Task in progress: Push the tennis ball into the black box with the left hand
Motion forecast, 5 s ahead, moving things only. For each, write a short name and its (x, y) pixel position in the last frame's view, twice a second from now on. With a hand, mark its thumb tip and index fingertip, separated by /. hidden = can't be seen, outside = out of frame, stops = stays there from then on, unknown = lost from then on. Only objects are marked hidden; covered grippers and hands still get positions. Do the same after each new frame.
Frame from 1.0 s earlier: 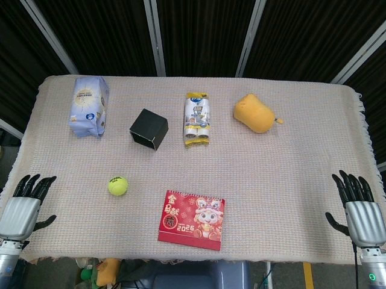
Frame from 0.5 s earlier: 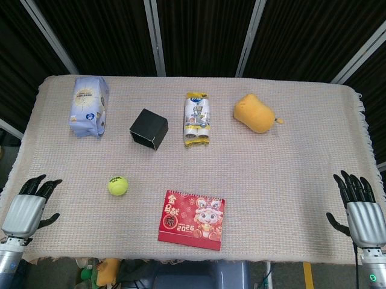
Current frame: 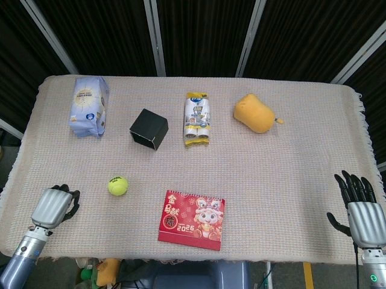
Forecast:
yellow tennis ball: (118, 186) (118, 186) (118, 186) (119, 181) (124, 173) (127, 164) (135, 157) (141, 155) (145, 155) (149, 154) (150, 149)
left robot hand: (78, 205)/(75, 203) (101, 207)/(99, 202) (111, 210)/(110, 205) (113, 204)/(113, 197) (117, 197)/(118, 190) (117, 185)/(119, 177) (120, 178)/(125, 164) (125, 175)/(131, 159) (129, 175)/(137, 158) (137, 178)/(144, 162) (145, 177)/(153, 161)
right robot hand: (328, 213)/(335, 175) (329, 213)/(337, 175) (330, 213)/(339, 174) (332, 213)/(341, 173) (334, 212)/(344, 173) (334, 212)/(344, 173) (335, 212)/(346, 173) (336, 211)/(348, 173) stops

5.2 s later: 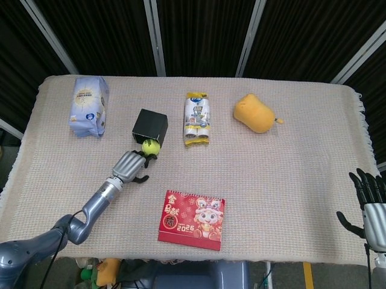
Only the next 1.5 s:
left robot hand: (148, 176)/(157, 158) (146, 165)/(153, 144) (141, 161)/(146, 136) (137, 161)/(141, 132)

